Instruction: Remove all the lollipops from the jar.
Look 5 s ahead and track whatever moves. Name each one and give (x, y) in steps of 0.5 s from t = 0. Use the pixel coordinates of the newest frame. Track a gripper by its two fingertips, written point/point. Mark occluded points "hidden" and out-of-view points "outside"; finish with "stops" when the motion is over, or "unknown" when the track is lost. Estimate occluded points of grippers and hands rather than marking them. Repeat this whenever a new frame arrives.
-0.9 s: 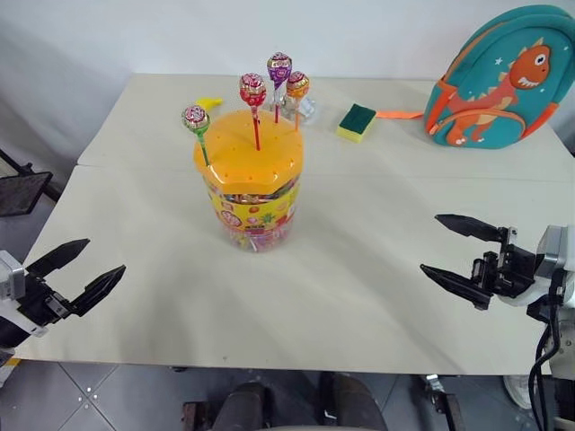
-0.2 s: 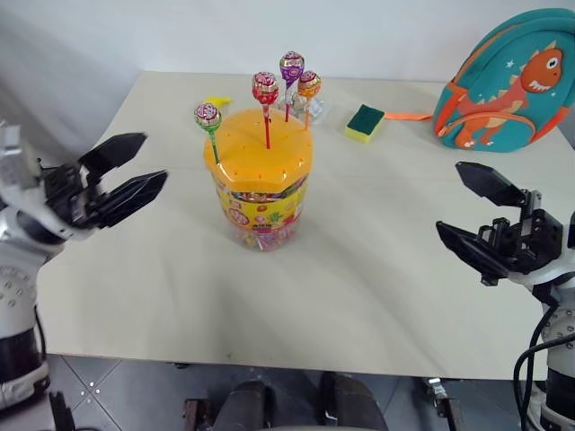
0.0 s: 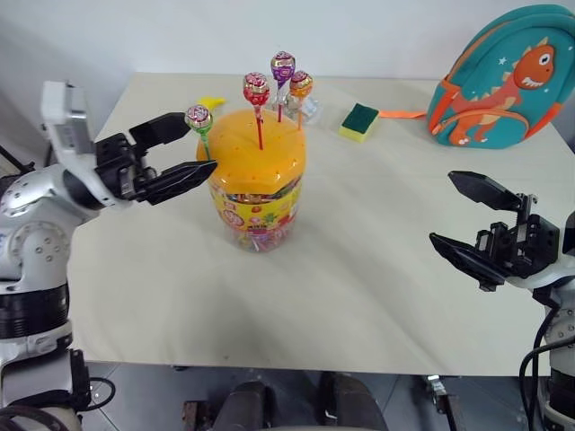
green lollipop: (201, 131) (195, 127) (69, 192) (76, 262) (75, 295) (71, 306) (72, 304) (73, 302) (73, 302) (77, 298) (73, 302)
orange lollipop: (301, 95) (305, 94) (284, 99) (295, 98) (294, 98) (280, 98) (283, 96) (315, 62) (429, 131) (465, 223) (458, 231)
purple lollipop: (281, 80) (286, 79) (262, 84) (275, 83) (273, 83) (258, 83) (260, 82) (266, 83) (270, 85) (274, 85) (265, 85)
red lollipop: (257, 104) (262, 106) (239, 109) (251, 107) (249, 107) (234, 108) (236, 106) (236, 109) (239, 110) (243, 110) (235, 110)
left gripper: (192, 118)/(217, 163) (222, 132)/(226, 136) (93, 199)/(94, 201) (92, 262)/(96, 263) (82, 251)/(110, 260) (120, 165)/(142, 195) (117, 160)/(137, 194) (120, 158)/(135, 196) (156, 198)/(167, 248) (161, 221)/(167, 273) (117, 187)/(136, 228)
right gripper: (448, 173)/(429, 235) (436, 177)/(416, 237) (422, 174)/(406, 236) (405, 198)/(395, 259) (386, 180)/(373, 231) (344, 118)/(319, 148) (293, 108)/(272, 128) (308, 74)/(299, 81) (428, 136)/(423, 141) (479, 229)/(465, 238) (398, 153)/(385, 178)

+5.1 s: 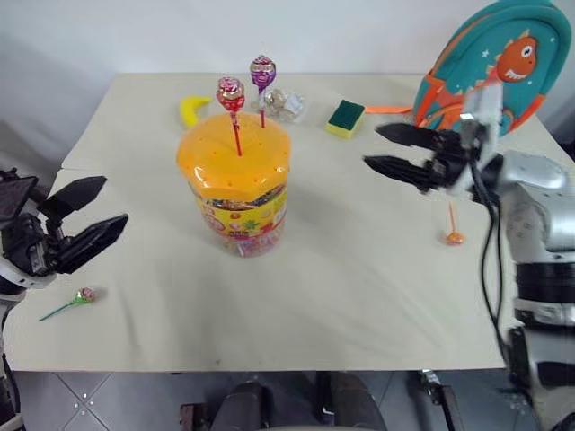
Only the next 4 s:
purple lollipop: (262, 84) (264, 85) (261, 84) (331, 132) (419, 195) (490, 246) (487, 247) stops
red lollipop: (233, 110) (234, 110) (233, 113) (234, 110) (238, 109) (242, 109) (243, 110) (241, 109) (258, 70)
left gripper: (106, 178)/(128, 215) (95, 174)/(118, 211) (101, 173)/(122, 211) (129, 186)/(145, 228) (163, 204)/(173, 251) (188, 216)/(192, 268) (130, 191)/(146, 230) (137, 189)/(155, 230) (144, 180)/(162, 225)
right gripper: (376, 129)/(363, 158) (284, 101)/(272, 127) (252, 106)/(248, 113) (324, 149)/(319, 155) (417, 205)/(409, 209) (500, 235)/(476, 252) (381, 131)/(365, 181) (257, 115)/(239, 162) (251, 90)/(243, 102)

